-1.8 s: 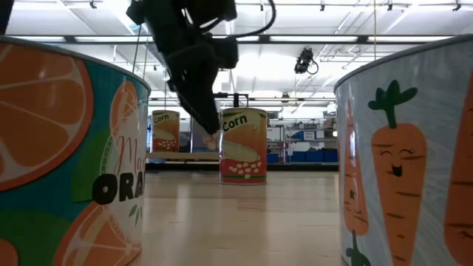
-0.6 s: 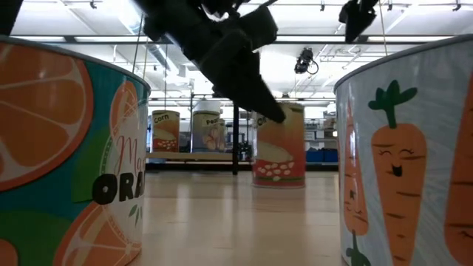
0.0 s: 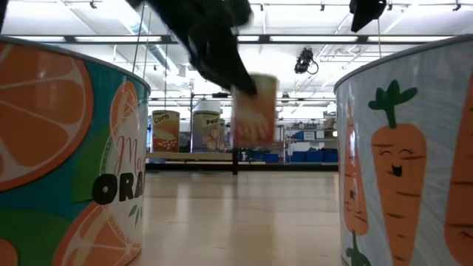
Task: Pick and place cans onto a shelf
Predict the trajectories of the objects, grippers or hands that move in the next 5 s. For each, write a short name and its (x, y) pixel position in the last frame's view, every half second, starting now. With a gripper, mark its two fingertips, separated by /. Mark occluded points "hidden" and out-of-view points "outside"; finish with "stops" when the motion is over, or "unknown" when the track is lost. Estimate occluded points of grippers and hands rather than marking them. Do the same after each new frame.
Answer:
corn can: (253, 110) (196, 31) (179, 88) (178, 124) (179, 134) stops
robot's left gripper: (246, 94)/(252, 88) (182, 29)/(196, 16) (167, 83)/(179, 79) (173, 116)/(182, 113) (170, 126)/(184, 124) (172, 127)/(188, 124) (167, 121)/(184, 118) (165, 113)/(183, 112) (161, 120)/(180, 121) (161, 120)/(180, 121) (167, 117)/(185, 117)
robot's right gripper: outside/(355, 19) outside/(326, 18) (316, 3)/(312, 22) (303, 8)/(307, 27) (301, 17)/(308, 33) (302, 19)/(309, 34) stops

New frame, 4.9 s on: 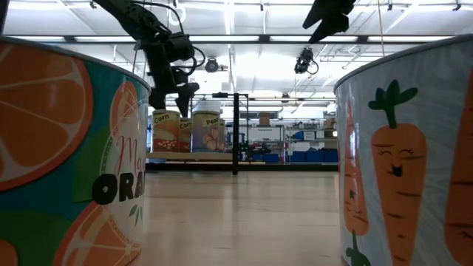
corn can: (166, 132) (166, 132) (167, 132) (171, 132) (171, 132) (169, 132) (169, 132) (172, 132) stops
robot's left gripper: (168, 119)/(187, 119) (136, 103)/(153, 102) (145, 110)/(162, 111) (152, 114)/(169, 116) (150, 113)/(167, 115) (157, 100)/(174, 100) (120, 100)/(137, 102) (136, 120)/(154, 120) (145, 110)/(163, 108) (161, 114)/(180, 114) (157, 116)/(176, 116)
robot's right gripper: (304, 20)/(310, 36) (303, 19)/(309, 35) (300, 15)/(306, 32) (300, 14)/(306, 32) (300, 14)/(306, 33) (305, 16)/(312, 31) (325, 55)/(335, 65) (322, 55)/(334, 66) (333, 63)/(347, 72) stops

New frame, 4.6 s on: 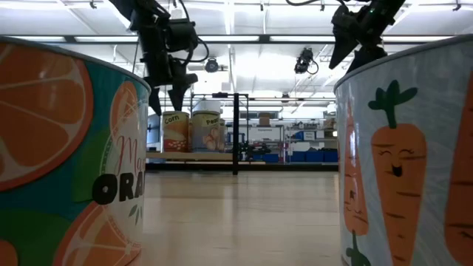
short pink and teal can: hidden hidden hidden hidden hidden hidden (323, 126) (252, 105) (174, 124) (152, 139) (155, 143)
robot's left gripper: (161, 116)/(179, 115) (157, 116)/(176, 116) (158, 105)/(177, 103) (180, 69)/(197, 57) (180, 68)/(195, 59) (172, 48)/(182, 43) (169, 21)/(171, 3) outside outside outside outside
robot's right gripper: (332, 62)/(347, 73) (332, 61)/(345, 72) (335, 96)/(355, 101) (350, 141)/(378, 140) (359, 149)/(388, 145) (348, 166)/(374, 165) (314, 127)/(332, 127) (243, 85)/(264, 98) (152, 137)/(175, 138) (141, 137)/(161, 137) (156, 146)/(174, 144)

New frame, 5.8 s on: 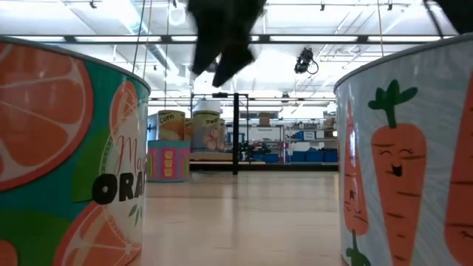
short pink and teal can: (168, 161) (168, 161) (168, 161) (170, 161) (180, 161) (191, 161) (191, 161) (192, 161) (192, 161) hidden hidden
robot's left gripper: outside outside (171, 57)/(169, 34) (148, 152)/(141, 153) (192, 150)/(195, 150) (206, 146)/(211, 143) (207, 141)/(211, 136) (196, 159)/(195, 160) (182, 162)/(189, 158) (142, 86)/(150, 83) (139, 123)/(136, 122)
robot's right gripper: (195, 62)/(214, 77) (284, 45)/(296, 61) (339, 53)/(340, 77) (347, 62)/(346, 86) (338, 60)/(340, 85) (332, 58)/(334, 83) (331, 62)/(332, 86) (351, 78)/(347, 98) (351, 78)/(347, 98) (334, 68)/(334, 92) (302, 54)/(311, 80)

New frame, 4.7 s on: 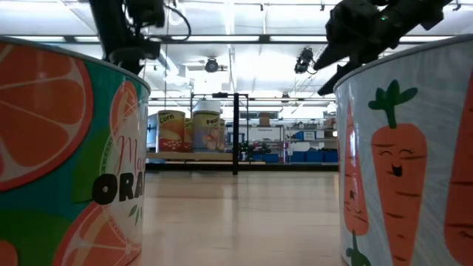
robot's left gripper: (131, 103)/(136, 103) (139, 126)/(134, 126) (140, 139)/(134, 141) (139, 142)/(135, 144) (141, 141)/(137, 144) (139, 138)/(135, 143) (136, 114)/(138, 114) (75, 87)/(63, 65) (33, 113)/(15, 106) (30, 125)/(4, 121) (30, 146)/(8, 147)
robot's right gripper: (314, 58)/(320, 84) (296, 50)/(308, 74) (295, 58)/(309, 78) (280, 70)/(295, 87) (270, 73)/(284, 91) (270, 72)/(284, 91) (269, 69)/(282, 91) (268, 66)/(280, 88) (272, 44)/(275, 76) (299, 17)/(290, 64) (312, 23)/(299, 69)

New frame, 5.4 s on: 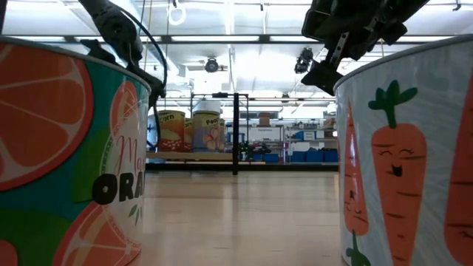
robot's left gripper: (35, 157)/(14, 159) (23, 152)/(5, 152) (108, 95)/(118, 94) (128, 120)/(146, 120) (126, 135)/(137, 137) (132, 140)/(141, 140) (137, 140)/(148, 139) (138, 112)/(150, 111) (104, 112)/(107, 112) (95, 111)/(100, 112) (117, 70)/(127, 59)
robot's right gripper: (317, 19)/(303, 68) (319, 23)/(304, 71) (305, 33)/(301, 70) (287, 64)/(294, 90) (287, 70)/(295, 96) (287, 71)/(297, 97) (287, 71)/(297, 97) (288, 71)/(296, 97) (292, 49)/(295, 84) (287, 43)/(291, 74) (284, 30)/(288, 58)

